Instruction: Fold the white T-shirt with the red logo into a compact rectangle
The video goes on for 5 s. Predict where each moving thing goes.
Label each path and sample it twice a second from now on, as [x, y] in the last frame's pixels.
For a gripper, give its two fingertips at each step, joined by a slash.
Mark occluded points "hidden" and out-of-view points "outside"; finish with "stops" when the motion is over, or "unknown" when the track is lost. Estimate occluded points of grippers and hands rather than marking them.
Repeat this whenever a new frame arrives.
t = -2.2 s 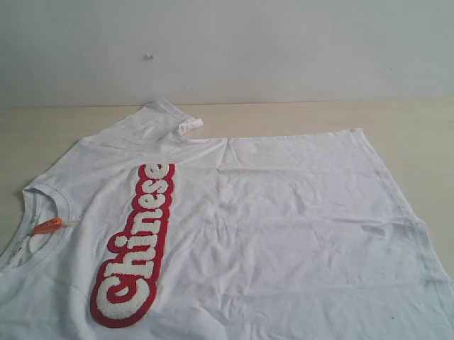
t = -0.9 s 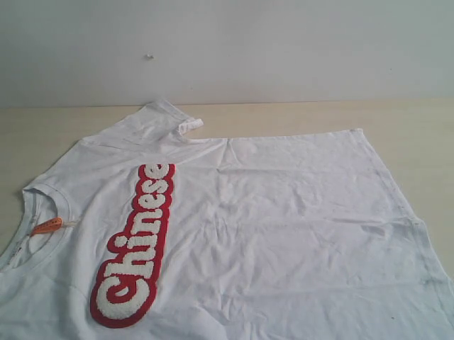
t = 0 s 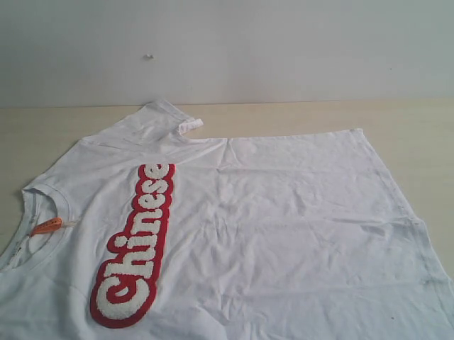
robot's left gripper: outside [12, 169]/[12, 169] [0, 208]/outside [17, 157]/[16, 218] [14, 184]/outside [14, 199]/outside [30, 214]/[3, 266] [34, 211]/[12, 263] [32, 213]/[6, 265] stops
robot's right gripper: outside [413, 134]/[414, 134] [402, 218]/[404, 185] [376, 183]/[393, 145] [387, 190]/[402, 145] [388, 225]/[378, 171] [410, 243]/[391, 194] [408, 238]/[388, 188] [414, 239]/[390, 188] [413, 236]/[398, 186] [418, 247]/[398, 198]

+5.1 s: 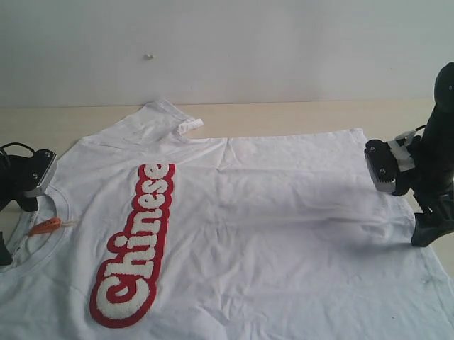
robot's left gripper: [32, 212]/[6, 264] [32, 212]/[6, 264] [33, 212]/[7, 264] [33, 213]/[7, 264] [33, 212]/[8, 264] [23, 234]/[19, 242] [21, 239]/[19, 243] stops
robot's right gripper: [418, 244]/[398, 195] [412, 235]/[395, 185] [415, 245]/[395, 196] [415, 245]/[395, 196] [415, 245]/[395, 196] [414, 245]/[395, 196] [414, 245]/[395, 196] [414, 245]/[395, 196] [413, 245]/[394, 196] [410, 234]/[400, 208] [407, 224]/[405, 220]

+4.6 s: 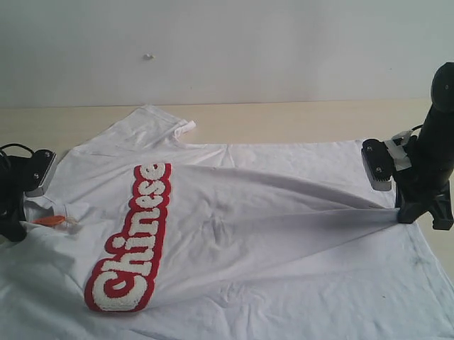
white T-shirt with red logo: [221, 240] [221, 240] [221, 240] [221, 240] [221, 240] [221, 233] [218, 199] [215, 164] [211, 125] [210, 113] [209, 111]
robot's left gripper: [21, 239]/[19, 243] [21, 239]/[19, 243] [21, 239]/[19, 243] [21, 238]/[19, 242] [21, 238]/[19, 242] [21, 238]/[19, 242] [23, 236]/[21, 240] [2, 148]/[2, 153] outside outside outside
robot's right gripper: [407, 226]/[403, 217] [407, 224]/[405, 220] [407, 224]/[405, 220] [405, 223]/[404, 219] [405, 223]/[403, 219] [403, 221]/[401, 217] [403, 221]/[401, 217] [419, 168]/[418, 163] outside outside outside

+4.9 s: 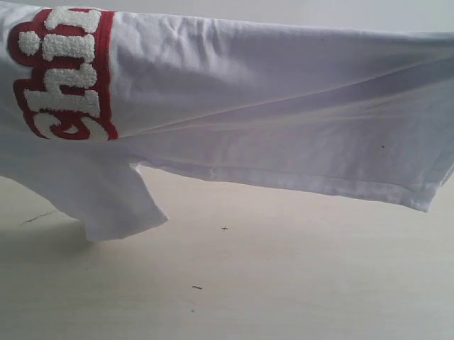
white T-shirt with red logo: [209, 108] [209, 122] [199, 135] [202, 211] [199, 163] [197, 167] [195, 170] [195, 170] [190, 191] [178, 221] [177, 223]
robot's left gripper: outside outside outside outside [23, 82]/[32, 100] outside/[19, 57] [52, 128]/[53, 128] [89, 206]/[89, 207] [72, 244]/[72, 245] [56, 291]/[56, 291] [83, 183]/[83, 184]
robot's right gripper: outside outside outside [445, 161]/[447, 157] [389, 121]/[396, 111] [394, 60]/[407, 53] [361, 127]/[362, 127] [359, 182]/[359, 182] [375, 199]/[375, 199] [387, 185]/[388, 185] [354, 145]/[354, 145]

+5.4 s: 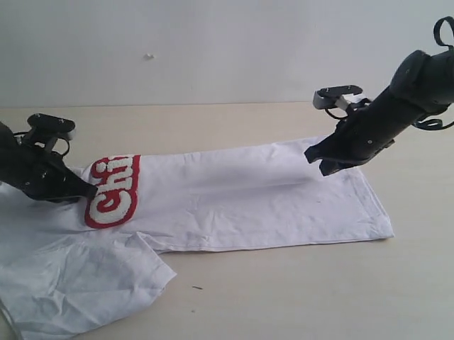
white T-shirt with red logo: [177, 223] [184, 219] [190, 216] [193, 215] [197, 215] [199, 215] [199, 215] [199, 215] [204, 208] [209, 202] [212, 202]
robot's left gripper: [79, 198]/[80, 198] [62, 185]/[62, 185] [98, 154]/[99, 154] [118, 190]/[119, 190] [92, 160]/[93, 160] [90, 200]/[90, 200] [125, 279]/[143, 324] [119, 291]/[134, 335] [108, 293]/[109, 302] [118, 185]/[115, 193] [143, 145]/[138, 174]
robot's right gripper: [323, 172]/[323, 172] [346, 177]/[346, 177] [317, 154]/[317, 154] [296, 184]/[297, 184] [304, 156]/[304, 156] [330, 89]/[330, 89] [349, 125]/[349, 125] stops

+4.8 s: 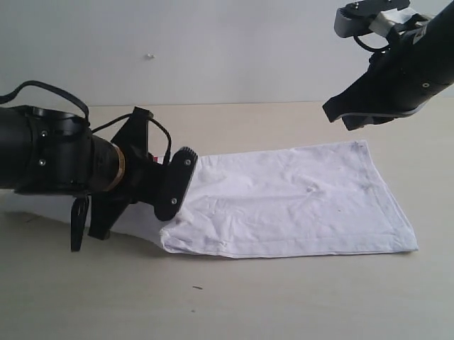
robot's left gripper: [148, 169]/[143, 186] [136, 155]/[139, 172] [151, 209]/[151, 209] [152, 184]/[152, 184] [145, 191]/[160, 211] [149, 197]/[153, 203] [165, 154]/[168, 159] [131, 169]/[142, 196] [133, 180]/[141, 207] [142, 197]/[143, 200] [153, 172]/[154, 174]

